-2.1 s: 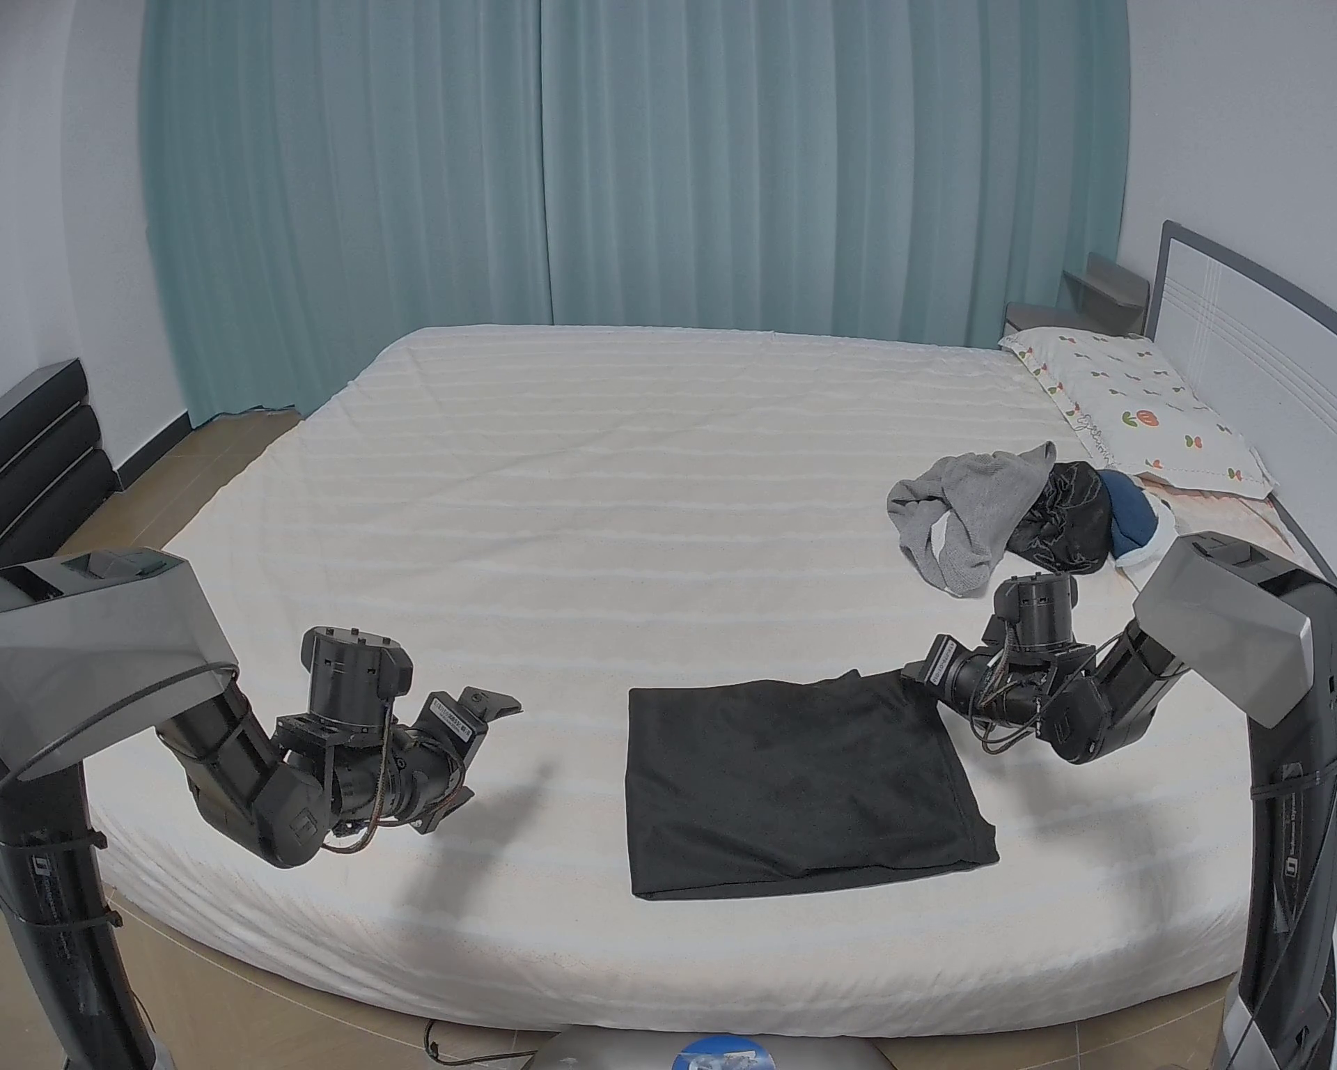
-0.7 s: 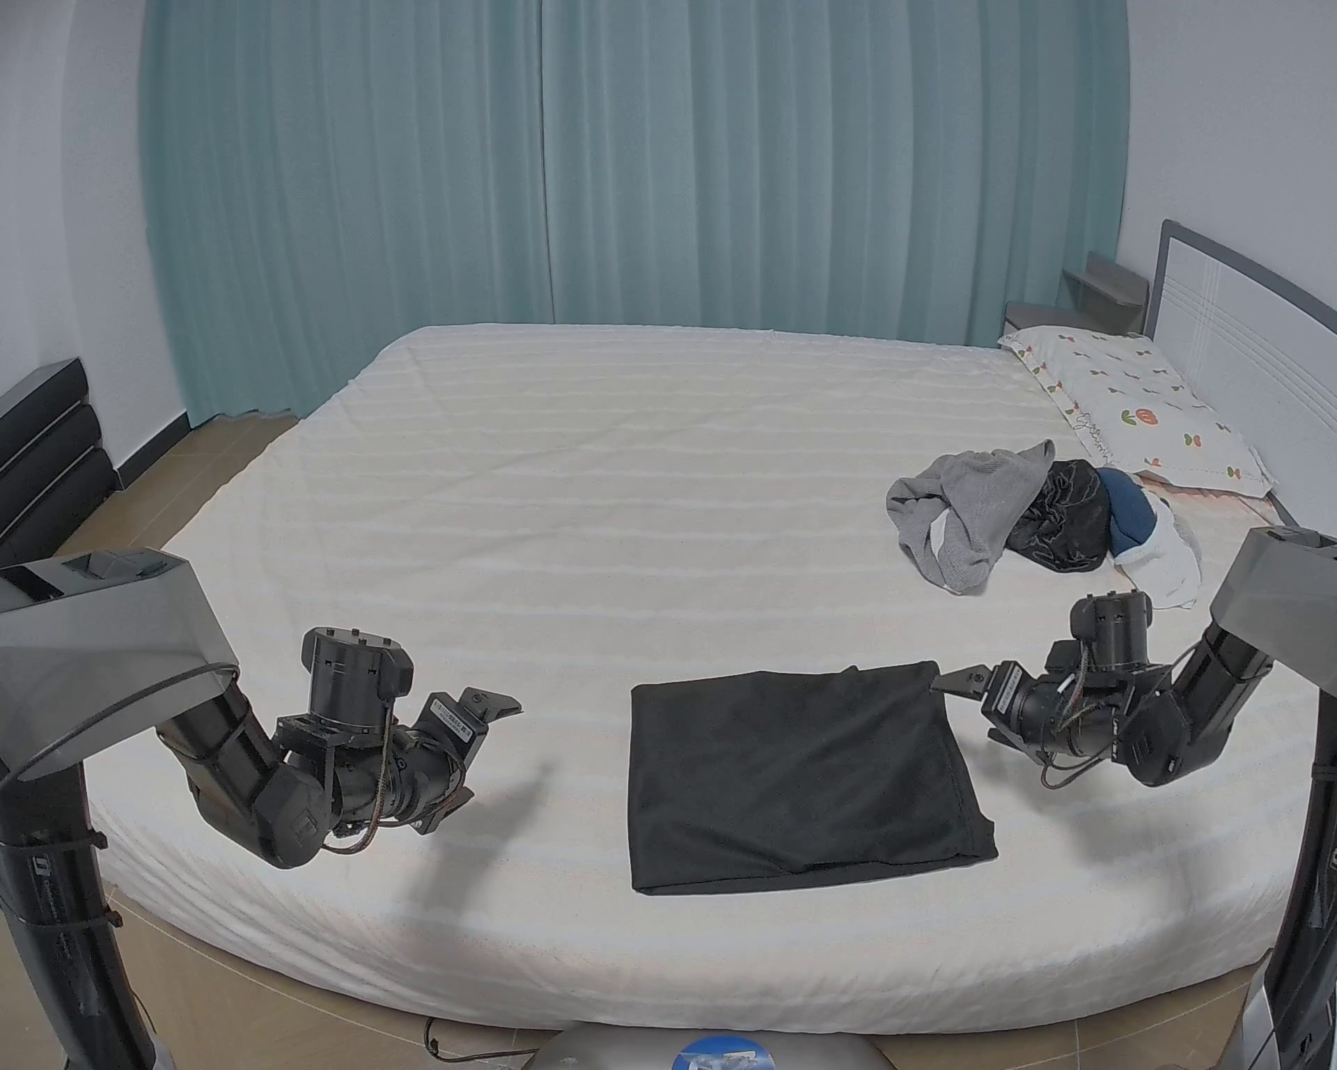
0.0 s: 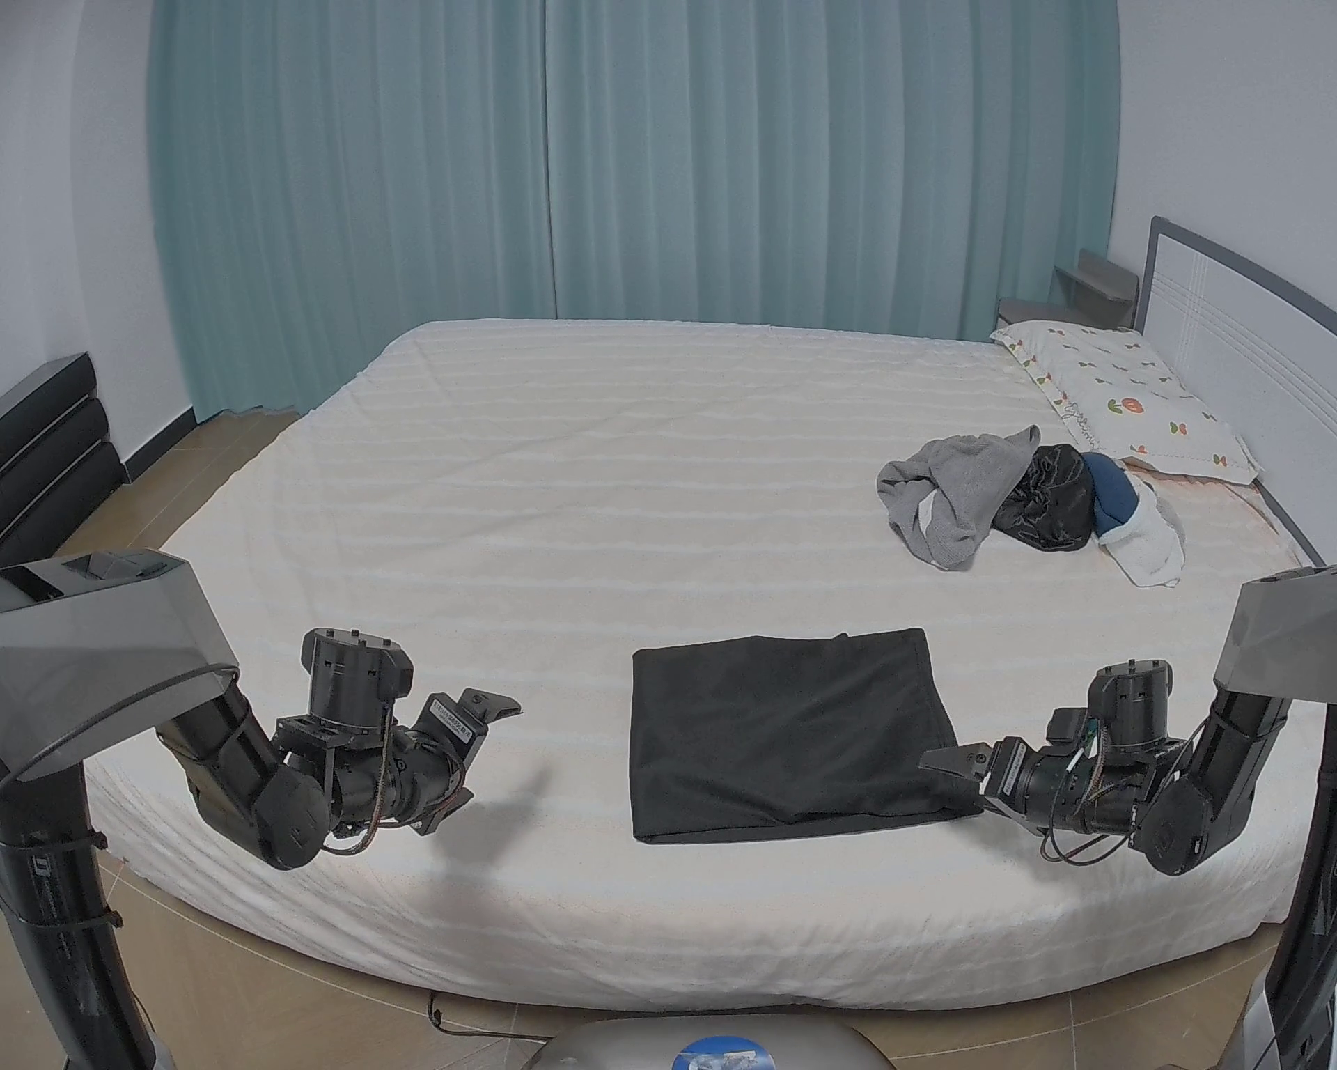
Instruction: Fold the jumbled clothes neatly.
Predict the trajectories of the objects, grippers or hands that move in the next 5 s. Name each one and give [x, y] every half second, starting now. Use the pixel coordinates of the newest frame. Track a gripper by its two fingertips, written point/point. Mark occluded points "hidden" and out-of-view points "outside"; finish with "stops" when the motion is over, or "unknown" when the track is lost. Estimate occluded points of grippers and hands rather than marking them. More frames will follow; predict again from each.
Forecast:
black folded garment: [796, 738] [796, 738] [796, 738] [799, 739] [788, 739] [774, 738] [760, 744] [748, 772] [750, 792] stops
robot's left gripper: [469, 794]/[515, 712] [469, 793]/[515, 711] [469, 793]/[515, 712] [469, 792]/[515, 710] [470, 788]/[515, 706] [472, 786]/[517, 704] [479, 790]/[527, 709] [486, 777]/[534, 696] [501, 762]/[548, 682] stops
robot's right gripper: [926, 756]/[978, 795] [924, 766]/[958, 791] [961, 783]/[964, 785] [979, 784]/[982, 786] [953, 762]/[1003, 799] [951, 755]/[1001, 792] [952, 743]/[1003, 781] [930, 719]/[979, 760] [862, 658]/[916, 703] [856, 670]/[869, 680] [883, 670]/[886, 673]

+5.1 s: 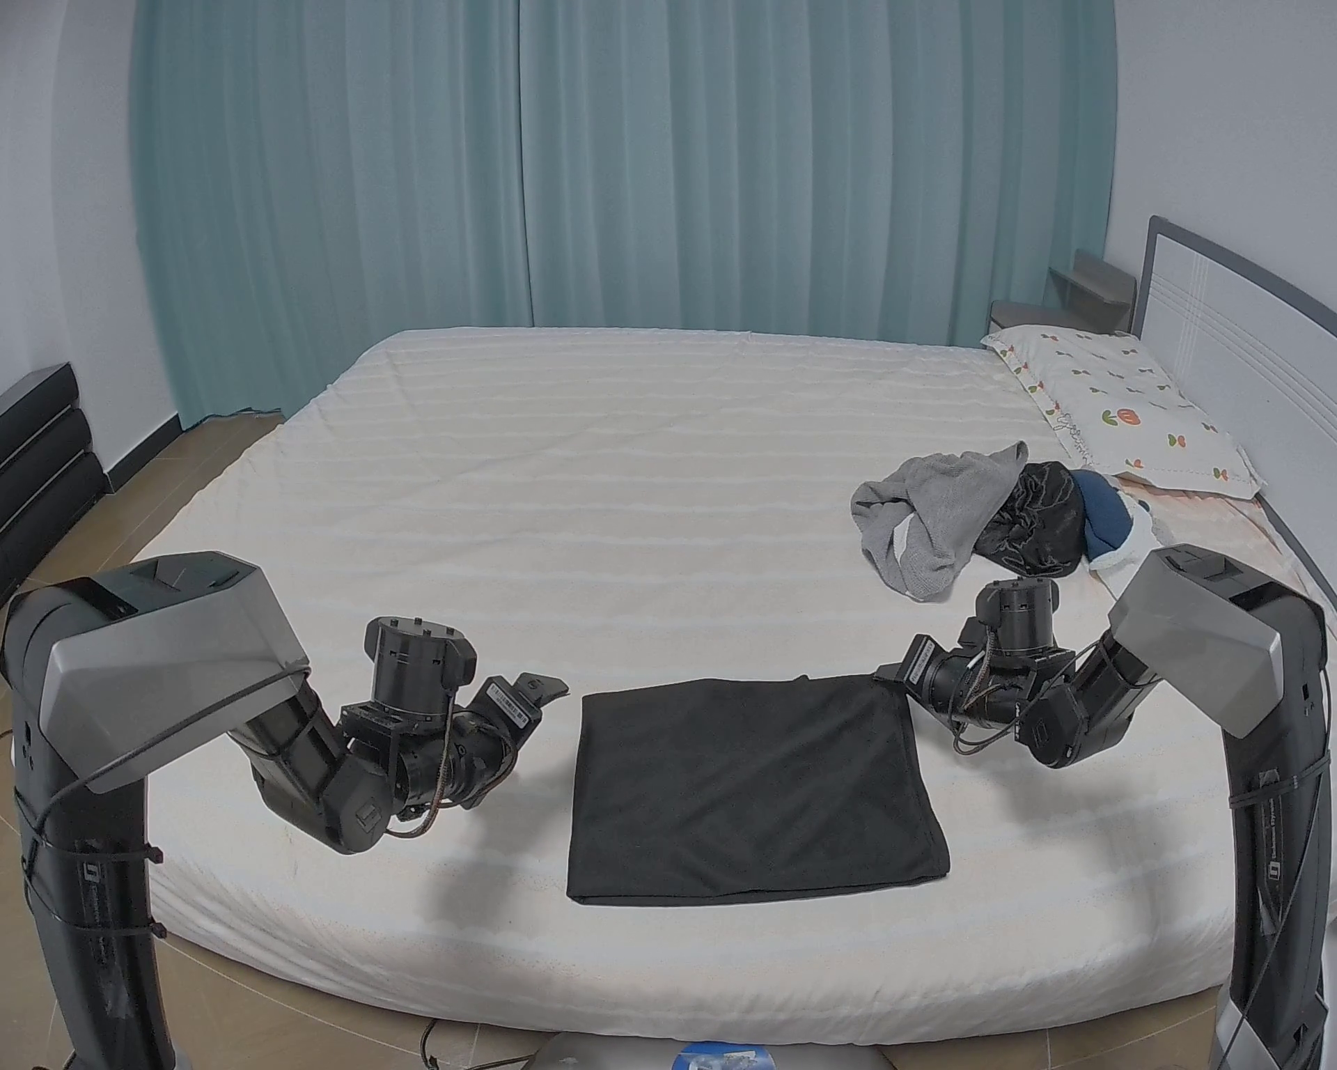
black folded garment: [752, 792] [752, 792] [752, 792] [752, 792] [744, 788] [735, 788] [727, 788] [698, 789] [675, 788] [673, 798] [675, 802]
robot's left gripper: [506, 764]/[560, 692] [535, 775]/[604, 717] [558, 792]/[637, 749] [605, 780]/[624, 771] [590, 766]/[595, 762] [586, 761]/[591, 757] [563, 754]/[568, 750] [527, 754]/[532, 750] [505, 751]/[509, 747] [509, 761]/[514, 757] [500, 775]/[528, 747]
robot's right gripper: [881, 669]/[888, 675] [890, 663]/[941, 711] [942, 691]/[981, 743] [947, 713]/[983, 766] [946, 719]/[982, 773] [945, 724]/[981, 777] stops

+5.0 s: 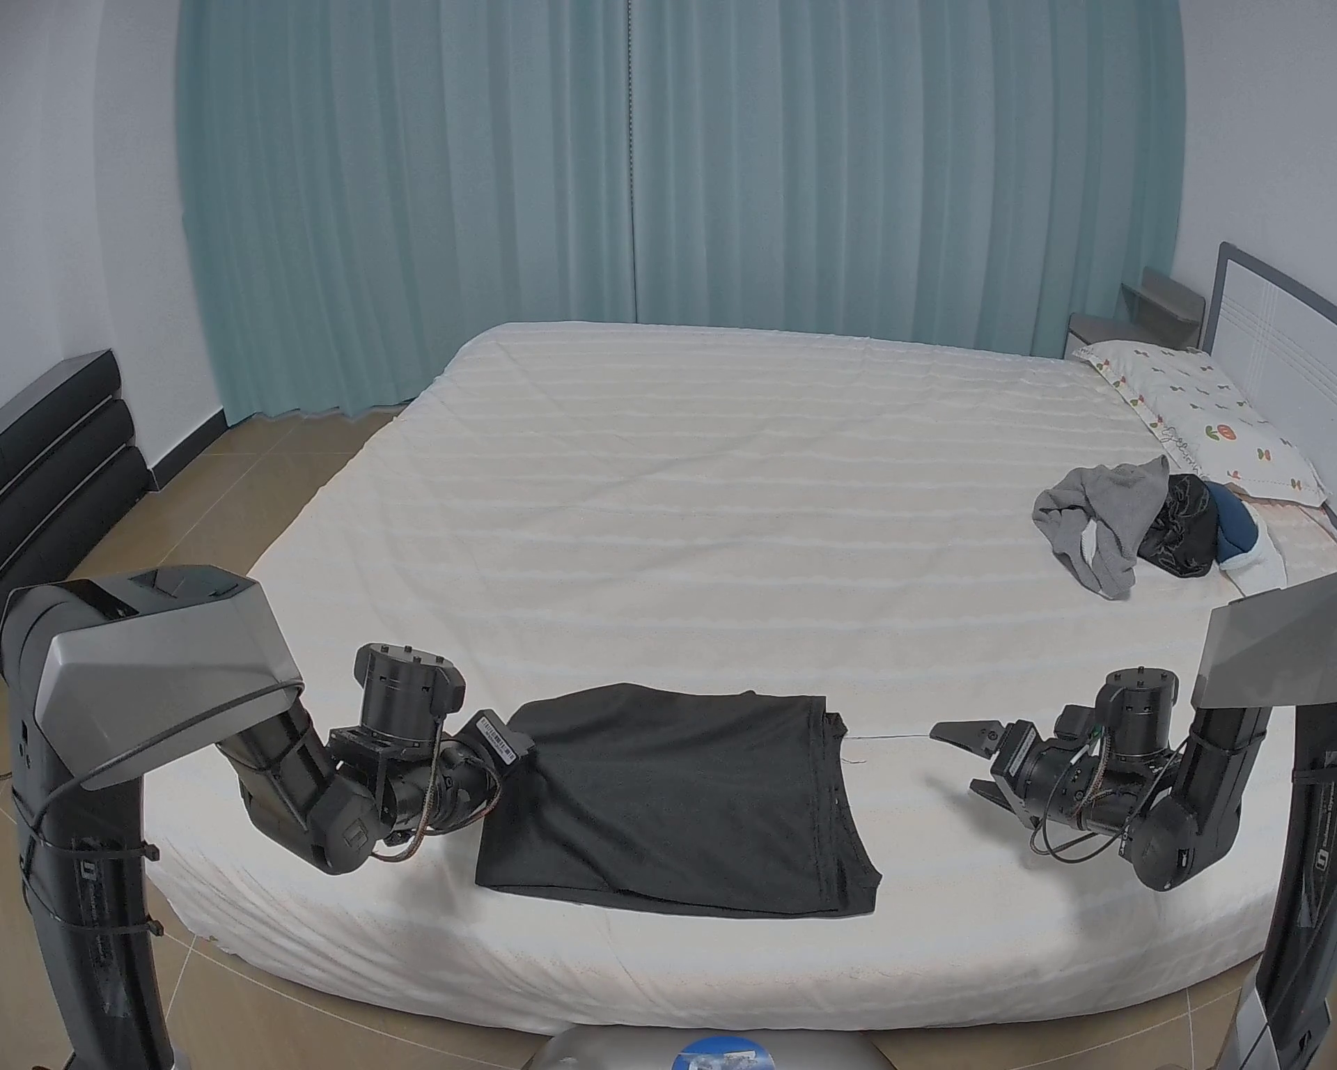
robot's left gripper: [500, 775]/[528, 747] [473, 791]/[536, 726] [390, 748]/[455, 677] [227, 637]/[304, 569] [52, 662]/[123, 619] outside/[20, 742] outside outside/[25, 837] [30, 872]/[118, 908] [46, 877]/[135, 922] [49, 887]/[139, 927]
robot's right gripper: [936, 728]/[973, 781] [937, 727]/[975, 779] [966, 684]/[1014, 727] [1086, 613]/[1137, 639] [1193, 732]/[1233, 720] [1225, 927]/[1271, 867] [1282, 900]/outside [1280, 874]/outside [1269, 886]/[1336, 847] [1254, 901]/[1325, 853] [1255, 900]/[1326, 852]

